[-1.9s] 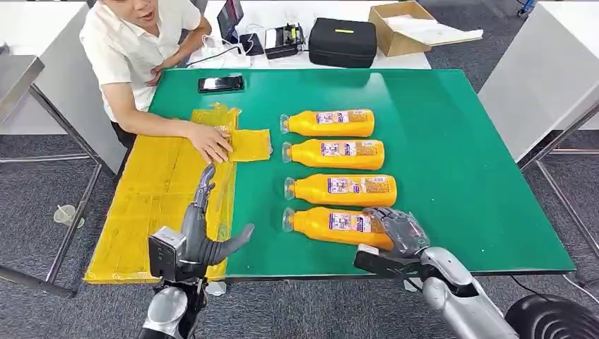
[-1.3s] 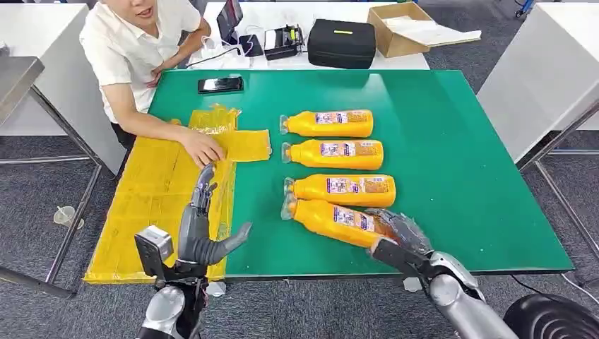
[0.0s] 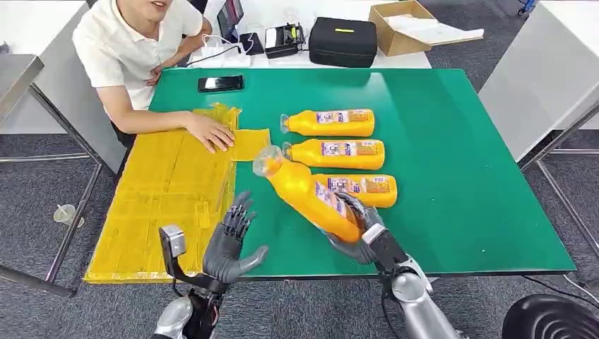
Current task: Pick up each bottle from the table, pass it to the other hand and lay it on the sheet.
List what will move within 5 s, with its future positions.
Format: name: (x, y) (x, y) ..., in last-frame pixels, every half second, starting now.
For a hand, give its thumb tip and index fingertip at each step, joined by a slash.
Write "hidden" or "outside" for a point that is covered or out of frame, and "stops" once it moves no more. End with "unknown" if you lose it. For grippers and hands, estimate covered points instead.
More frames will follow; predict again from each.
orange detergent bottle: (311, 196) (291, 192) (270, 201) (248, 212) (243, 214) (226, 214) (210, 216) (200, 217) (200, 218) (206, 215) (206, 214)
left robot hand: (266, 248)/(248, 193) (270, 245)/(250, 192) (268, 236)/(250, 184) (266, 226)/(251, 171) (261, 228)/(248, 185) (252, 228)/(220, 190) (230, 234)/(217, 191) (215, 239)/(217, 194) (215, 238)/(225, 199) (212, 236)/(229, 189) (210, 236)/(226, 184)
right robot hand: (328, 236)/(336, 194) (310, 235)/(319, 190) (290, 242)/(298, 197) (269, 251)/(278, 207) (269, 269)/(278, 205) (307, 244)/(339, 192) (363, 221)/(417, 184) (395, 205)/(461, 176) (377, 203)/(438, 170) (371, 204)/(430, 171) (367, 206)/(421, 169)
human hand on the left: (227, 129)/(234, 139) (223, 111)/(230, 121) (222, 109)/(229, 119) (225, 127)/(232, 136) (188, 91)/(213, 104) (222, 107)/(225, 113) stops

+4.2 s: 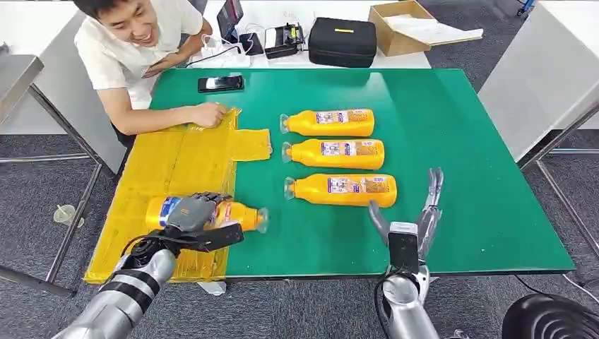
orange detergent bottle: (205, 215) (206, 214) (206, 214) (206, 214) (206, 214) (206, 214) (199, 211) (192, 154) (194, 115) stops
orange detergent bottle: (343, 190) (343, 190) (343, 190) (343, 190) (350, 197) (360, 203) (369, 202) (369, 197) (361, 189) (351, 172) (303, 178)
left robot hand: (213, 237)/(229, 197) (212, 235)/(229, 184) (209, 237)/(225, 184) (214, 239)/(228, 180) (233, 238)/(234, 172) (239, 236)/(220, 164) (234, 229)/(198, 154) (237, 224)/(201, 148) (236, 222)/(205, 150) (237, 229)/(215, 162) (253, 226)/(235, 167)
right robot hand: (372, 203)/(431, 169) (371, 205)/(429, 171) (364, 207)/(416, 168) (348, 225)/(377, 177) (362, 230)/(380, 179) (378, 229)/(391, 182) (393, 221)/(404, 184) (395, 216)/(405, 183) (384, 218)/(394, 182) (369, 210)/(385, 172) (326, 218)/(340, 174)
human hand on the left: (223, 106)/(226, 112) (222, 109)/(225, 114) (222, 109)/(226, 114) (223, 108)/(226, 113) (283, 160)/(283, 173) (313, 188)/(311, 203) (268, 190)/(264, 206) (217, 142)/(215, 160) (206, 72)/(215, 79) (219, 75)/(226, 81) (227, 84)/(232, 91)
human hand on the right: (152, 66)/(143, 76) (153, 68)/(146, 78) (153, 68)/(144, 79) (154, 62)/(147, 70) (167, 65)/(166, 76) (174, 66)/(176, 78) (170, 65)/(169, 78) (163, 65)/(161, 77) (161, 63)/(159, 74) (155, 60)/(153, 73) (157, 64)/(154, 78)

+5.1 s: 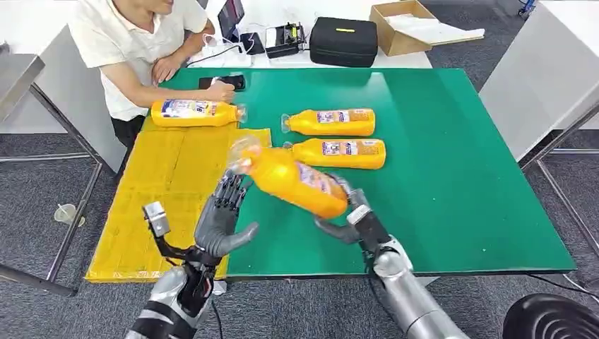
orange detergent bottle: (292, 181) (264, 187) (259, 181) (257, 181) (251, 184) (227, 183) (229, 192) (225, 195) (208, 202) stops
left robot hand: (256, 225)/(240, 168) (270, 213)/(256, 147) (274, 204)/(258, 147) (272, 200)/(246, 158) (269, 205)/(229, 169) (245, 202)/(205, 172) (235, 211)/(233, 176) (220, 216)/(239, 176) (207, 228)/(229, 183) (210, 227)/(227, 180) (232, 215)/(248, 160)
right robot hand: (316, 221)/(329, 175) (291, 229)/(299, 180) (284, 224)/(295, 177) (283, 225)/(293, 180) (314, 201)/(351, 161) (402, 188)/(435, 169) (408, 188)/(433, 165) (410, 188)/(430, 164) (402, 188)/(421, 163) (400, 188)/(417, 165) (395, 193)/(417, 168)
human hand on the left: (227, 84)/(233, 91) (227, 84)/(233, 91) (227, 84)/(233, 91) (227, 84)/(233, 91) (227, 84)/(233, 91) (227, 84)/(233, 91) (227, 84)/(233, 91) (227, 84)/(233, 91) (227, 84)/(233, 91) (227, 84)/(233, 91) (239, 93)/(242, 100)

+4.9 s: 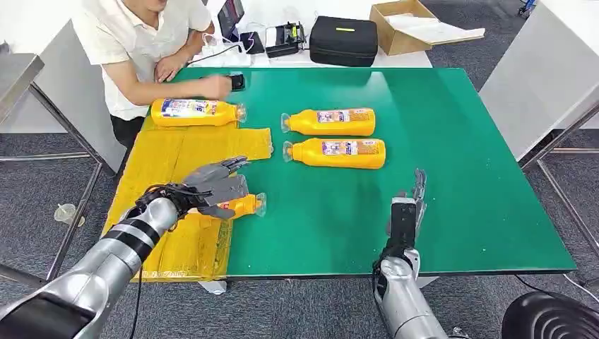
orange detergent bottle: (205, 201) (205, 201) (205, 201) (200, 198) (194, 187) (187, 144) (190, 134) stops
orange detergent bottle: (336, 154) (336, 154) (353, 182) (354, 183) (355, 184) (355, 184) (358, 182) (348, 173) (330, 168) (299, 173) (275, 184)
left robot hand: (232, 214)/(248, 160) (229, 216)/(247, 157) (270, 239)/(263, 175) (271, 242)/(262, 180) (271, 245)/(261, 184) (271, 245)/(261, 184) (273, 236)/(264, 174) (278, 234)/(268, 170) (282, 224)/(266, 168) (286, 216)/(264, 164) (285, 204)/(262, 157)
right robot hand: (401, 193)/(418, 169) (373, 196)/(411, 164) (341, 199)/(361, 149) (346, 200)/(366, 156) (351, 200)/(371, 162) (355, 200)/(373, 160) (359, 199)/(374, 169) (356, 189)/(371, 167) (335, 200)/(351, 169) (306, 213)/(321, 176) (283, 226)/(296, 186)
human hand on the left: (225, 79)/(230, 85) (298, 148)/(291, 161) (308, 172)/(302, 191) (257, 177)/(251, 197) (215, 172)/(207, 193) (209, 132)/(197, 154) (203, 111)/(206, 128) (225, 57)/(229, 65) (238, 75)/(243, 81) (244, 81)/(249, 88) (244, 81)/(249, 88)
human hand on the right: (159, 66)/(156, 80) (162, 66)/(159, 79) (170, 67)/(169, 80) (165, 69)/(162, 83) (160, 71)/(156, 85) stops

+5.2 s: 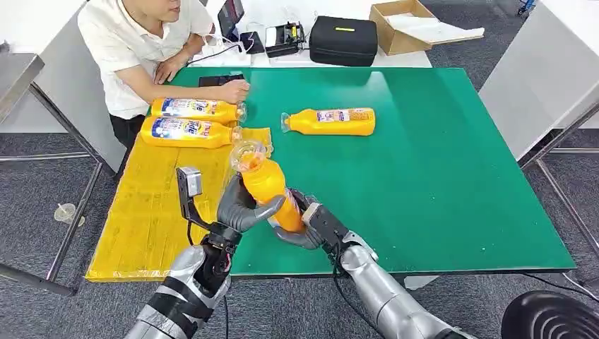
orange detergent bottle: (269, 187) (267, 185) (266, 182) (265, 180) (221, 184) (205, 195) (208, 203) (205, 209) stops
left robot hand: (283, 199)/(261, 155) (283, 195)/(254, 152) (284, 192)/(247, 150) (285, 189)/(241, 148) (242, 201)/(230, 161) (224, 213)/(230, 172) (222, 226)/(240, 183) (223, 233)/(239, 186) (223, 235)/(237, 185) (227, 218)/(242, 166) (238, 212)/(260, 162)
right robot hand: (277, 230)/(289, 190) (280, 223)/(303, 179) (284, 216)/(317, 168) (287, 209)/(331, 157) (381, 174)/(448, 145) (403, 172)/(479, 148) (402, 169)/(476, 146) (396, 169)/(465, 148) (393, 171)/(458, 151) (393, 174)/(458, 153) (397, 178)/(463, 159)

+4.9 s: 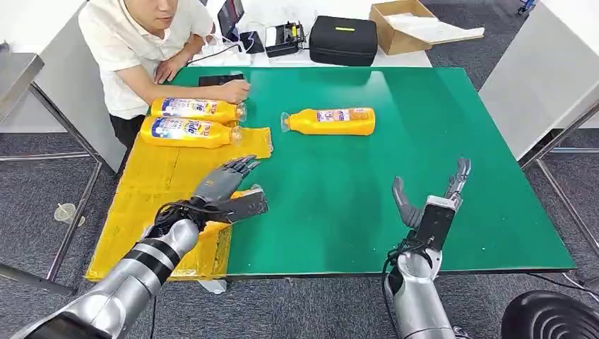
orange detergent bottle: (203, 213) (203, 213) (203, 213) (203, 213) (203, 213) (191, 210) (187, 159) (190, 155) stops
orange detergent bottle: (329, 122) (329, 122) (342, 156) (358, 185) (360, 196) (360, 191) (358, 190) (357, 190) (358, 190) (363, 185) (367, 182)
left robot hand: (238, 212)/(259, 161) (241, 214)/(263, 164) (242, 208)/(230, 159) (241, 202)/(200, 157) (251, 211)/(222, 168) (258, 215)/(228, 166) (265, 214)/(233, 160) (267, 214)/(235, 161) (268, 215)/(238, 162) stops
right robot hand: (397, 178)/(462, 159) (398, 178)/(463, 159) (386, 189)/(444, 158) (373, 203)/(416, 159) (378, 214)/(403, 170) (373, 215)/(389, 175) (365, 210)/(382, 168) (358, 208)/(373, 165) (361, 206)/(376, 165) (366, 202)/(383, 170) (370, 199)/(388, 173)
human hand on the left: (244, 81)/(249, 88) (271, 55)/(280, 60) (295, 123)/(294, 131) (321, 178)/(310, 189) (324, 169)/(314, 180) (219, 184)/(212, 205) (232, 150)/(221, 169) (239, 71)/(244, 81) (240, 71)/(245, 80) (245, 79)/(250, 87) (249, 84)/(253, 92)

